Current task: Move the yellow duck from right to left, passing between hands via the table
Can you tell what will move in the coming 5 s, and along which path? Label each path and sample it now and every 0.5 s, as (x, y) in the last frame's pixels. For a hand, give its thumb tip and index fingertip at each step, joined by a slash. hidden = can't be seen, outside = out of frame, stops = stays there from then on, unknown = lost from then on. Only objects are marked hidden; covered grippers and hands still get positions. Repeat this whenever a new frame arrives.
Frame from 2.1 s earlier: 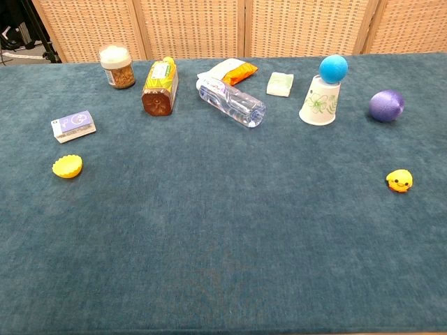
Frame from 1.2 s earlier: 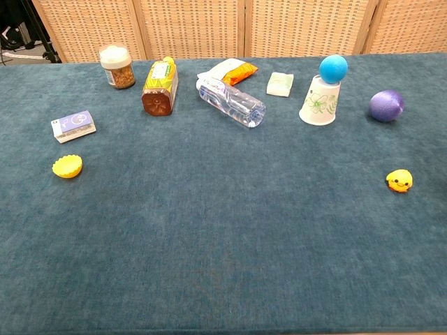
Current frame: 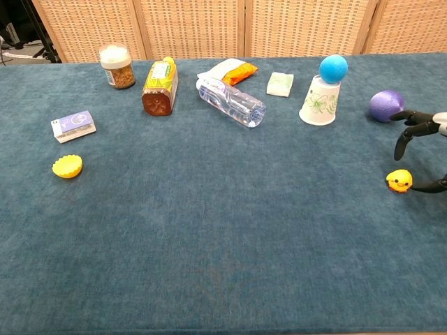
yellow toy duck: (400, 181) (400, 181) (399, 180) (394, 174) (362, 142) (279, 123) (239, 142) (226, 176) (232, 183) stops
right hand: (412, 187)/(397, 158) (410, 186)/(398, 165) (407, 185)/(398, 169) (402, 178)/(394, 162) (371, 147)/(360, 130) (287, 127)/(276, 109) (245, 146)/(234, 130) (230, 181)/(220, 165) (236, 185)/(220, 167) (250, 158)/(225, 129) (373, 123)/(349, 52)

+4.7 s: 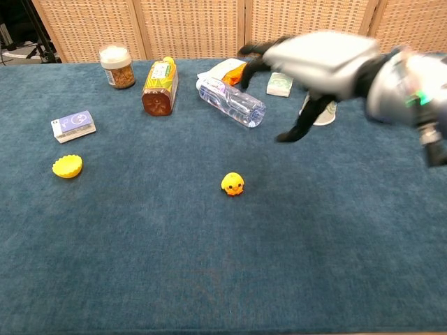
yellow toy duck: (233, 184) (233, 184) (233, 184) (233, 184) (233, 184) (233, 184) (233, 184) (233, 184) (199, 150) (133, 125) (64, 139)
left hand: outside outside outside (159, 164)/(203, 125) (208, 181)/(237, 157) (215, 186)/(239, 167) (220, 189)/(239, 175) (225, 190)/(240, 177) (192, 156)/(207, 143) (125, 130)/(142, 117) (55, 146)/(73, 131)
right hand: (278, 138)/(244, 88) (436, 112)/(420, 29) outside outside outside outside outside outside outside outside outside

